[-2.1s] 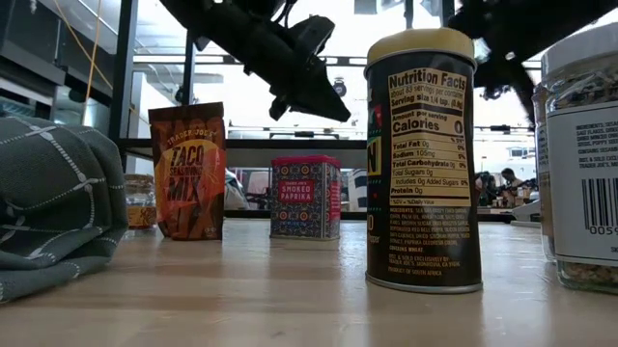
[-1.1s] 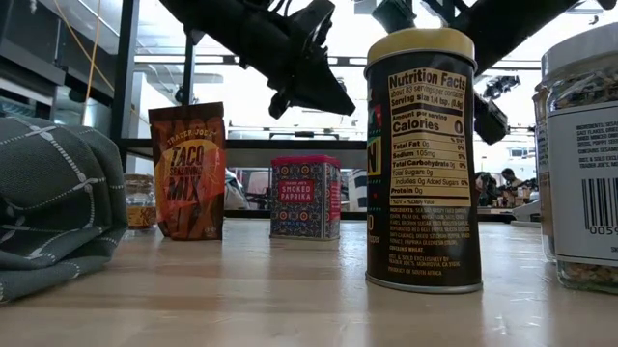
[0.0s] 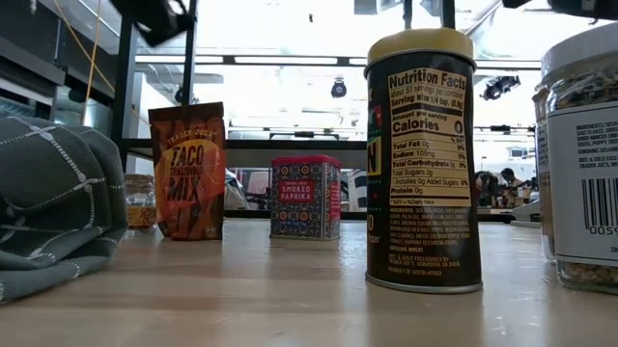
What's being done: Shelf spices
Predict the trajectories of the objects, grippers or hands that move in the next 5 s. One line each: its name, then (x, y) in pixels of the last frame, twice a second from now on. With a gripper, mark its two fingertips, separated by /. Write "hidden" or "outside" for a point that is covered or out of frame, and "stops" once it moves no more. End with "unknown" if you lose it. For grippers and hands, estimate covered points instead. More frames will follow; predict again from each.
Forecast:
black spice can with yellow lid: (423, 160) (423, 160) (423, 160) (423, 160) (423, 160) (423, 160) (423, 160) (423, 160) (421, 148) hidden hidden
robot's left gripper: (169, 30)/(169, 30) (92, 38)/(90, 36) outside outside outside (31, 49)/outside (70, 52)/outside (75, 50)/outside (88, 48)/outside outside outside
robot's right gripper: (506, 3)/(506, 3) outside outside/(466, 5) outside outside outside outside/(384, 48) (452, 43)/(377, 97) (417, 109)/(378, 130) outside outside

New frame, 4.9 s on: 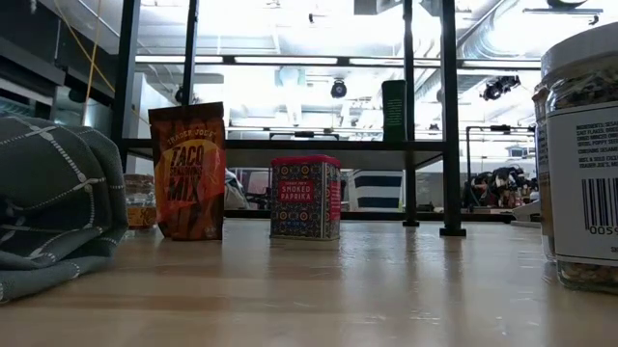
black spice can with yellow lid: hidden hidden hidden hidden (350, 31) (333, 94) (341, 97) stops
robot's left gripper: outside outside outside outside (355, 56)/(377, 31) (331, 115)/(353, 105) (335, 122)/(369, 104) (332, 83)/(371, 61) (315, 8)/outside (344, 9)/(345, 9) (350, 19)/(350, 19)

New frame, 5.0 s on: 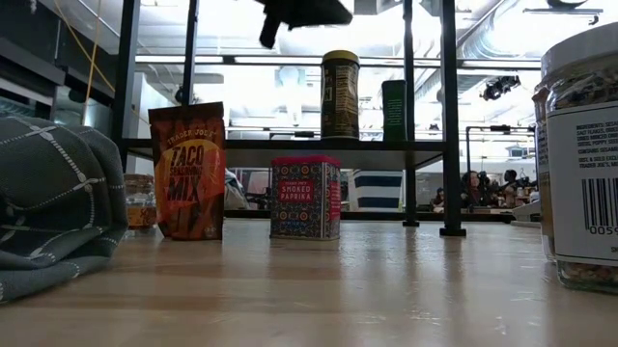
black spice can with yellow lid: (340, 95) (341, 96) (342, 97) (343, 98) (346, 99) (346, 99) (351, 102) (357, 104) stops
robot's left gripper: (350, 19)/(350, 19) (346, 59)/(346, 59) (345, 44)/(345, 44) (346, 73)/(346, 73) (337, 38)/(337, 38) (328, 94)/(328, 94) (343, 122)/(343, 122) (310, 75)/(310, 75) outside (46, 7)/outside outside

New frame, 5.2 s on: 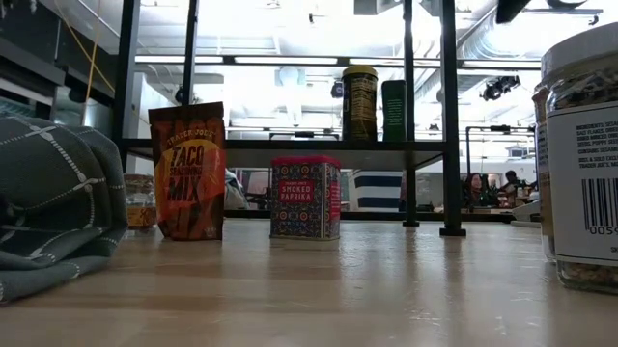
glass seasoning jar with white lid: (589, 158) (589, 158) (589, 158) (589, 158) (595, 158) (577, 143) (540, 119) (391, 58) (249, 2) hidden (239, 2)
robot's right gripper: outside/(501, 23) outside/(574, 4) outside/(528, 61) outside/(551, 84) outside/(551, 140) outside/(530, 146) outside/(526, 131) outside outside outside outside

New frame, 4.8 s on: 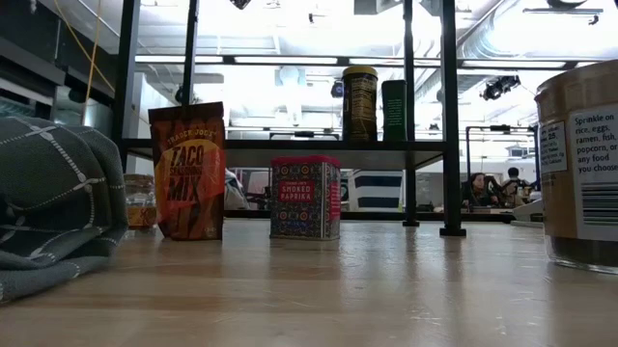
glass seasoning jar with white lid: (239, 2) hidden (251, 6) (272, 44) (296, 89) (303, 97) stops
robot's left gripper: outside outside (255, 12)/outside (267, 84)/(283, 74) (295, 109)/(314, 99) (300, 127)/(320, 116) (301, 123)/(336, 97) (293, 54)/(322, 34) outside outside outside
robot's right gripper: outside outside outside outside outside outside outside outside outside outside (373, 14)/(386, 52)

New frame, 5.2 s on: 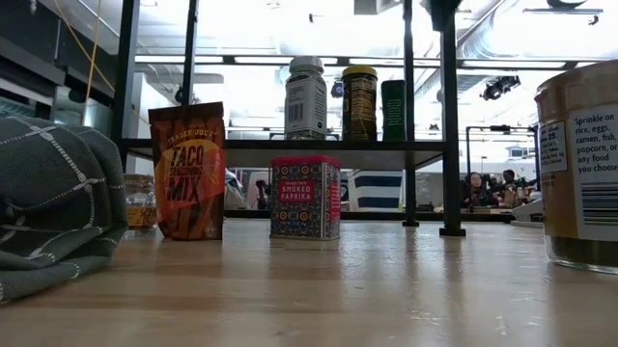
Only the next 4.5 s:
glass seasoning jar with tan label: (585, 167) (585, 167) (585, 167) (581, 167) (577, 167) (573, 167) (548, 135) (522, 104) hidden hidden
robot's left gripper: outside (241, 17)/outside (186, 27)/outside (198, 12)/outside outside (125, 18)/outside outside outside outside outside
robot's right gripper: outside/(435, 38) outside outside (504, 73)/(596, 106) (504, 85)/(590, 111) (575, 95)/outside (570, 120)/(595, 140) (493, 2)/(495, 48) outside outside

